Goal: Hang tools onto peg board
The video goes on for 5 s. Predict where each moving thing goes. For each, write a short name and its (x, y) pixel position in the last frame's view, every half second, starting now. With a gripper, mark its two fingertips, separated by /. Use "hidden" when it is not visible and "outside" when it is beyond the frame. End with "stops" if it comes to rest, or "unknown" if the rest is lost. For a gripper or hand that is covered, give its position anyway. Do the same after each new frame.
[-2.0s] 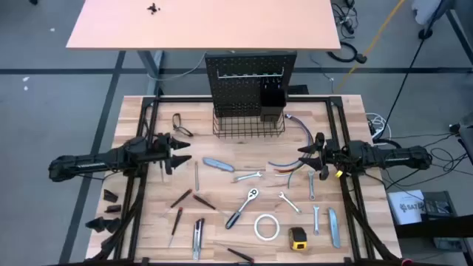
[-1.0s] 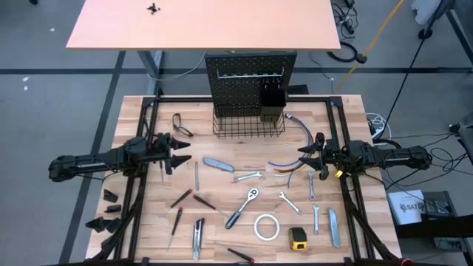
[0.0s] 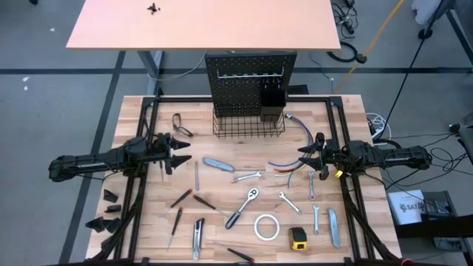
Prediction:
robot's left gripper: (191, 146)/(192, 157) (191, 146)/(192, 157) (191, 146)/(192, 157) (191, 146)/(192, 157) (191, 146)/(192, 155) (189, 137)/(190, 147) (181, 125)/(184, 139) (171, 110)/(175, 126) (178, 107)/(183, 124) (177, 125)/(179, 142) (173, 132)/(173, 149)
robot's right gripper: (298, 159)/(298, 151) (298, 159)/(298, 151) (298, 159)/(297, 151) (298, 159)/(298, 151) (298, 159)/(298, 151) (299, 155)/(299, 147) (305, 146)/(304, 138) (313, 130)/(315, 120) (288, 131)/(290, 121) (256, 153)/(256, 143) (236, 176)/(239, 169)

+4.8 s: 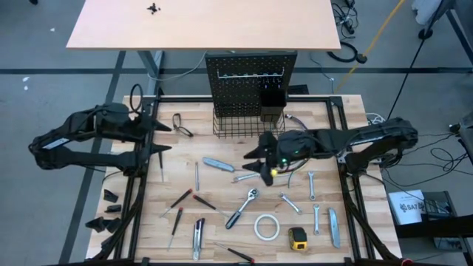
robot's left gripper: (173, 130)/(173, 147) (174, 131)/(175, 147) (173, 131)/(176, 145) (175, 139)/(176, 154) (185, 162)/(183, 176) (199, 165)/(198, 179) (206, 167)/(206, 181) (206, 170)/(205, 184) stops
robot's right gripper: (241, 168)/(243, 159) (237, 186)/(242, 183) (238, 209)/(244, 206) (238, 206)/(245, 204) (256, 204)/(263, 200) (285, 221)/(292, 215) (274, 220)/(283, 213) (267, 222)/(273, 212) (249, 220)/(248, 208) (245, 212)/(239, 202) (248, 208)/(241, 199)

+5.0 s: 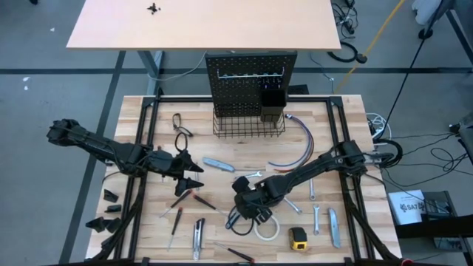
ratchet wrench with black handle: (242, 208) (242, 208) (236, 196) (225, 177) (211, 157) (209, 153) (209, 154) (205, 134) (178, 101) (182, 101) (194, 108)
robot's left gripper: (204, 172)/(204, 185) (204, 171)/(204, 185) (205, 173)/(204, 184) (198, 162)/(193, 173) (205, 164)/(204, 172) (205, 169)/(203, 174) (205, 169)/(204, 172) (203, 152)/(203, 154) (181, 113)/(182, 117) (190, 112)/(190, 118) (207, 119)/(207, 126)
robot's right gripper: (248, 208)/(241, 199) (250, 206)/(249, 204) (252, 196)/(251, 194) (228, 165)/(227, 164) (215, 147)/(213, 146) (213, 145)/(212, 144) (214, 146)/(212, 145) (215, 148)/(212, 139) (226, 146)/(227, 128) (196, 119)/(198, 102) (195, 116)/(196, 99)

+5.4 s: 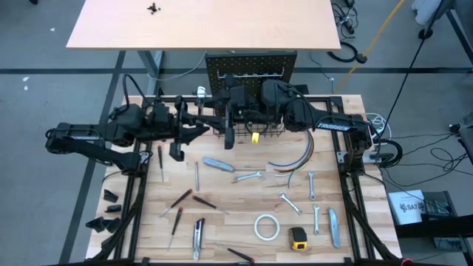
ratchet wrench with black handle: (200, 110) (206, 111) (237, 106) (277, 101) (290, 94) (289, 88) (285, 88) (282, 94) (280, 99) (279, 105) (279, 106)
robot's left gripper: (209, 119)/(209, 125) (209, 116)/(210, 127) (179, 101)/(184, 120) (169, 95)/(176, 111) (179, 99)/(186, 116) (179, 99)/(186, 116) (179, 100)/(186, 116) (179, 100)/(186, 117) (179, 101)/(186, 117) (179, 101)/(186, 117) (185, 117)/(189, 135)
robot's right gripper: (195, 114)/(196, 103) (198, 108)/(198, 106) (235, 101)/(236, 99) (281, 94)/(282, 92) (292, 86)/(294, 85) (287, 81)/(289, 81) (281, 84)/(283, 84) (280, 89)/(282, 89) (277, 93)/(283, 89) (276, 93)/(286, 88) (272, 96)/(280, 86)

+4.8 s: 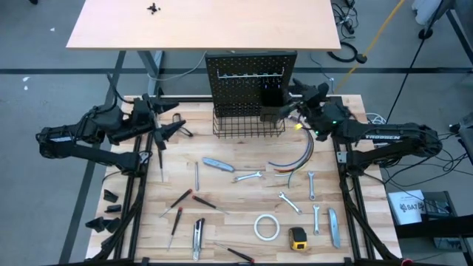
robot's left gripper: (181, 105)/(187, 121) (193, 133)/(194, 151) (199, 161)/(199, 176) (213, 174)/(212, 185) (233, 175)/(234, 183) (236, 179)/(237, 181) (236, 180)/(236, 180) (236, 182)/(236, 182) (236, 182)/(236, 182) (239, 183)/(239, 185) (235, 169)/(236, 176)
robot's right gripper: (281, 85)/(292, 79) (250, 131)/(254, 118) (234, 186)/(236, 173) (246, 190)/(250, 182) (253, 189)/(254, 182) (250, 180)/(250, 173) (246, 180)/(247, 173) (249, 179)/(250, 172) (254, 179)/(254, 176) (255, 180)/(255, 179) (252, 175)/(252, 173)

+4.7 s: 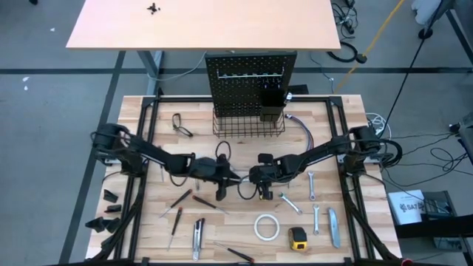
silver open-end wrench: (251, 179) (246, 173) (242, 167) (239, 168) (237, 167) (236, 162) (236, 157) (205, 117) (196, 113) (212, 121) (215, 121)
robot's left gripper: (240, 179)/(240, 183) (232, 165)/(233, 170) (230, 165)/(229, 169) (229, 171)/(228, 174) (228, 171)/(228, 174) (228, 172)/(228, 172) (228, 162)/(228, 162) (194, 116)/(194, 116) (199, 122)/(198, 123) (211, 125)/(211, 126) (215, 126)/(214, 127)
robot's right gripper: (257, 181)/(257, 179) (244, 172)/(244, 171) (237, 165)/(237, 163) (236, 166)/(236, 165) (236, 168)/(236, 167) (237, 169)/(237, 167) (233, 170)/(233, 154) (246, 149)/(249, 133) (221, 128)/(223, 115) (212, 125)/(214, 112) (213, 118)/(213, 116)

